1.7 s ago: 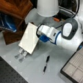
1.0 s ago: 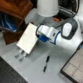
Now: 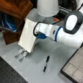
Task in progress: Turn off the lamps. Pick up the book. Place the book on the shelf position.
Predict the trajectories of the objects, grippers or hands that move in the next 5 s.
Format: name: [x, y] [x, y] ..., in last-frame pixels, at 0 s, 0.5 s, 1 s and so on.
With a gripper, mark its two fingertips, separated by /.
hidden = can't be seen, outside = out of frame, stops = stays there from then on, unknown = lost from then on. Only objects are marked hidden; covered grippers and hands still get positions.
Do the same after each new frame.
cream-white book: [29, 35] [27, 32] [26, 29] [26, 24] [26, 19] [26, 16] [27, 13] [27, 11] [26, 10] [25, 8] [24, 6]
robot gripper: [33, 31]/[32, 33] [31, 28]/[31, 30] [30, 24]/[30, 26] [29, 19]/[29, 22] [28, 14]/[28, 17] [28, 10]/[28, 13] [27, 7]/[28, 10] [27, 6]/[27, 8] [26, 5]/[27, 7] [24, 3]/[25, 5] [24, 1]/[25, 3]

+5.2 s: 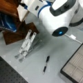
cream-white book: [24, 5] [23, 3] [23, 1] [23, 1] [24, 2] [24, 2] [25, 2] stops

